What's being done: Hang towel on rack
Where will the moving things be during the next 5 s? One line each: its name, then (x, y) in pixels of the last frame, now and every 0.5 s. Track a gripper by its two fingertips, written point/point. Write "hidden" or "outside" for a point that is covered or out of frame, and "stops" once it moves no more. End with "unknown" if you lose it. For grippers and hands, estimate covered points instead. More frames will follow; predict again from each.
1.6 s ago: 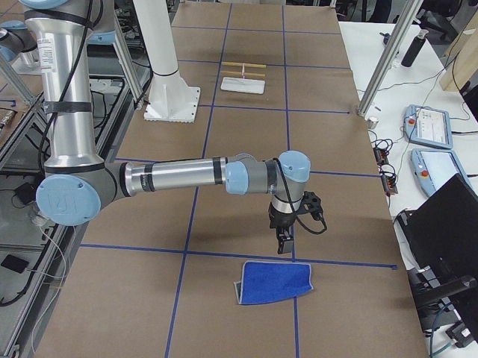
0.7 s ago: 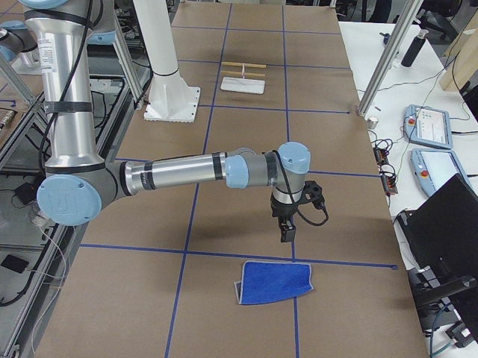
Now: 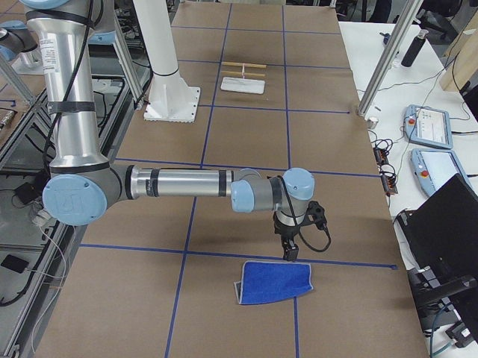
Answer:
blue towel: (274, 283) (274, 283) (274, 283) (274, 283) (274, 283) (274, 283) (274, 283) (277, 283) (281, 283) (308, 218) (309, 166)
robot's left gripper: outside outside outside outside outside outside outside outside outside outside outside/(292, 3)
robot's right gripper: (277, 232)/(285, 256) (284, 252)/(291, 278) (278, 270)/(283, 297) (283, 283)/(289, 311) (283, 289)/(287, 308) (283, 285)/(286, 305) (282, 285)/(285, 302) (286, 291)/(286, 292) (306, 263)/(307, 263) (321, 191)/(321, 191) (315, 132)/(315, 132)

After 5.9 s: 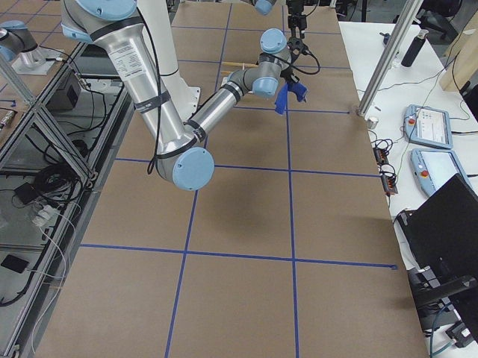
blue towel: (289, 95) (285, 85) (280, 74) (279, 72) (279, 72) (279, 72) (279, 70) (268, 66) (253, 61) (247, 59) (246, 60)
robot's left gripper: (292, 40)/(300, 41) (291, 52)/(306, 49) (286, 63)/(303, 58) (273, 69)/(289, 66) (271, 71)/(282, 69) (276, 70)/(277, 70) (277, 68)/(278, 67) (263, 63)/(263, 63) (251, 57)/(252, 57) (247, 56)/(248, 56) (244, 56)/(245, 56)
robot's right gripper: (289, 82)/(290, 82) (283, 67)/(283, 67) (281, 59)/(282, 59) (282, 59)/(282, 59) (282, 59)/(282, 59) (280, 58)/(281, 60) (275, 53)/(280, 68) (282, 74)/(285, 90) (290, 103)/(297, 117) (303, 128)/(315, 140) (310, 140)/(322, 154)

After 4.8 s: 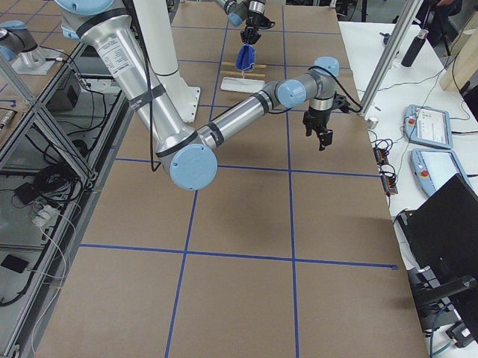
blue towel: (245, 58) (248, 63) (251, 67) (255, 72) stops
robot's left gripper: (244, 55)/(245, 55) (244, 58)/(248, 59) (243, 56)/(254, 58) (254, 52)/(266, 53) (266, 43)/(278, 42) (276, 30)/(284, 28) (281, 19)/(283, 20) (279, 4)/(277, 10) outside outside outside
robot's right gripper: (308, 136)/(321, 149) (310, 142)/(323, 156) (310, 143)/(323, 156) (312, 143)/(324, 157) (314, 150)/(326, 165) (312, 178)/(322, 197) (289, 218)/(296, 241) (271, 234)/(275, 259) (270, 230)/(274, 255) (272, 226)/(276, 251) (272, 225)/(276, 250)

